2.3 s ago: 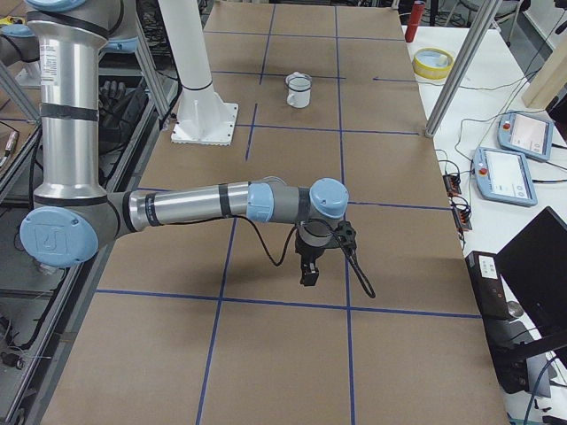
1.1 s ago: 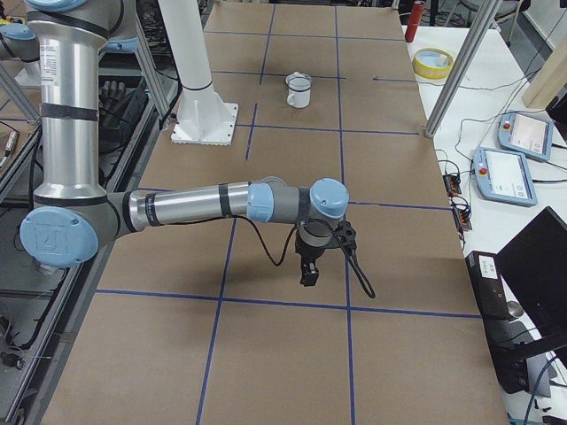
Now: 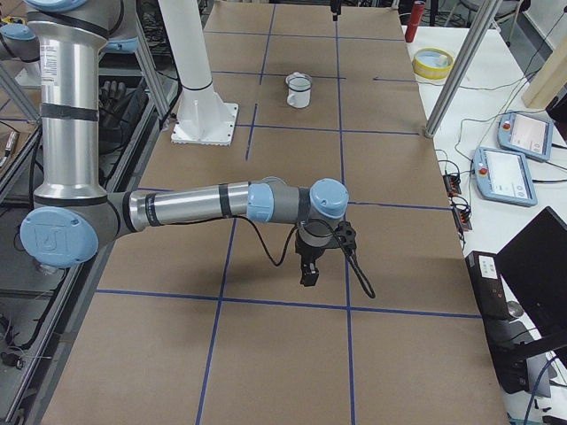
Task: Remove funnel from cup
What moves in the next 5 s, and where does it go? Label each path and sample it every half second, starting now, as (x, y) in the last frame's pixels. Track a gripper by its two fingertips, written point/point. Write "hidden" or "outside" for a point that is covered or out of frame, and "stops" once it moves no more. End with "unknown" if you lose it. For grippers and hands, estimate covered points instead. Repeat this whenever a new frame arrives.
clear glass funnel: (299, 86) (299, 86) (299, 86) (299, 82) (298, 78) (305, 74) (329, 73) (351, 76) (369, 85) stops
robot's left gripper: (337, 20)/(334, 25) (321, 60)/(321, 67) (304, 81)/(304, 89) (301, 88)/(302, 94) (300, 88)/(300, 89) (300, 72)/(300, 72) (327, 63)/(328, 63) (363, 74)/(364, 73) (376, 79)/(376, 79) stops

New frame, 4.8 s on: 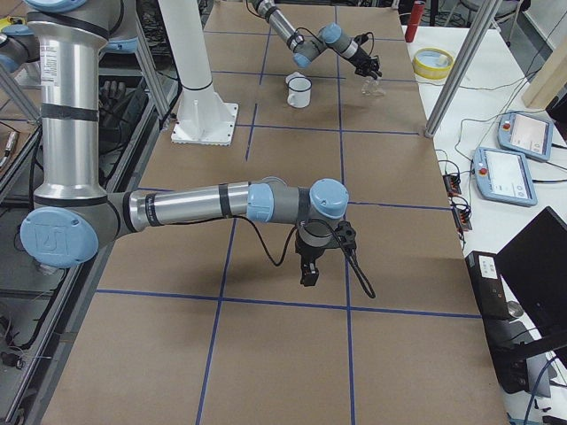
robot's left gripper: (376, 81)/(379, 79) (368, 77)/(380, 73) (347, 67)/(357, 68) (325, 52)/(328, 60) (311, 58)/(310, 68) (303, 65)/(301, 75) (296, 73)/(295, 82) stops

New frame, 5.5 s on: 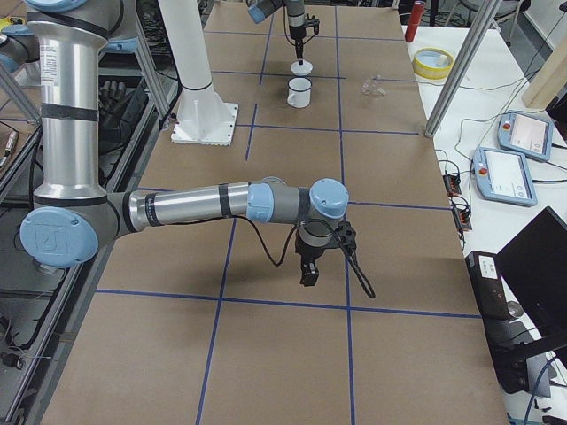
white lid with knob: (301, 67) (303, 64) (301, 71) (299, 78) stops
robot's left gripper: (300, 64)/(300, 68) (301, 60)/(302, 63) (302, 70)/(302, 74) (297, 75)/(298, 79) (297, 76)/(298, 80) (298, 77)/(299, 81) (298, 78)/(299, 82) (298, 77)/(299, 82) (299, 70)/(301, 80) (321, 44)/(319, 54) (327, 7)/(323, 16)

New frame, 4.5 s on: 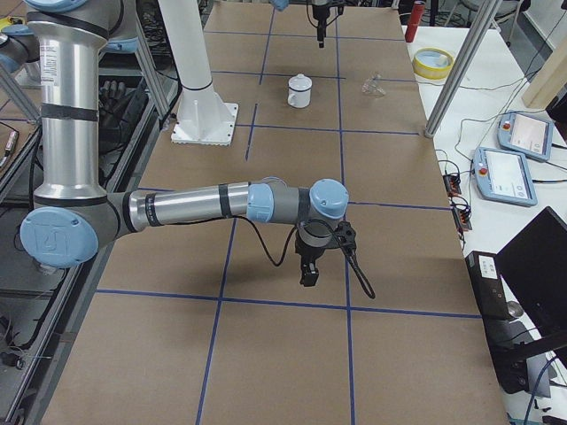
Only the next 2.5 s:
robot's left gripper: (323, 41)/(321, 51) (327, 4)/(322, 13) outside outside stops

